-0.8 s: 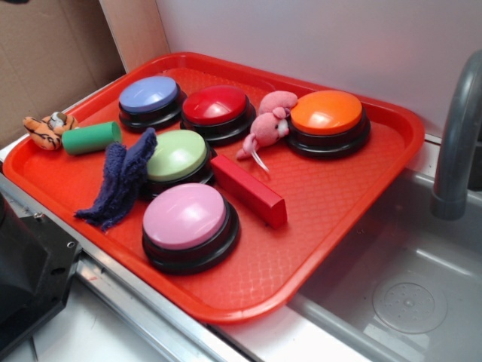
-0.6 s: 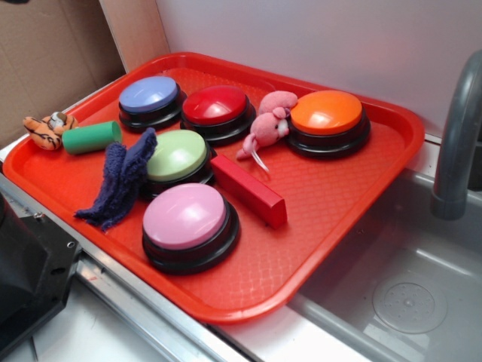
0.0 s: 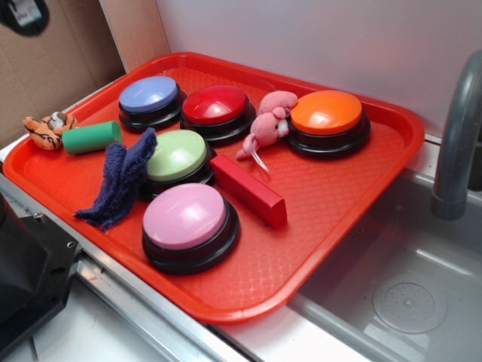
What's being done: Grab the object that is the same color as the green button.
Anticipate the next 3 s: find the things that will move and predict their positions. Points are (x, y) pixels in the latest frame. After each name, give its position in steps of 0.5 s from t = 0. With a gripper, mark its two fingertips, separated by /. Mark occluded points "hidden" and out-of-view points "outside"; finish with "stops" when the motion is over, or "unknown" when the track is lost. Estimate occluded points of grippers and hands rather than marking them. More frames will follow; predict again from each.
green cylinder block: (92, 138) (92, 138) (92, 138) (91, 140) (89, 145) (83, 143) (73, 124)
robot's right gripper: (9, 13)/(39, 28) (66, 64)/(85, 89) (95, 100)/(106, 125) (97, 123)/(107, 148) (101, 136)/(112, 160) (105, 141)/(116, 161) (83, 122)/(107, 136)

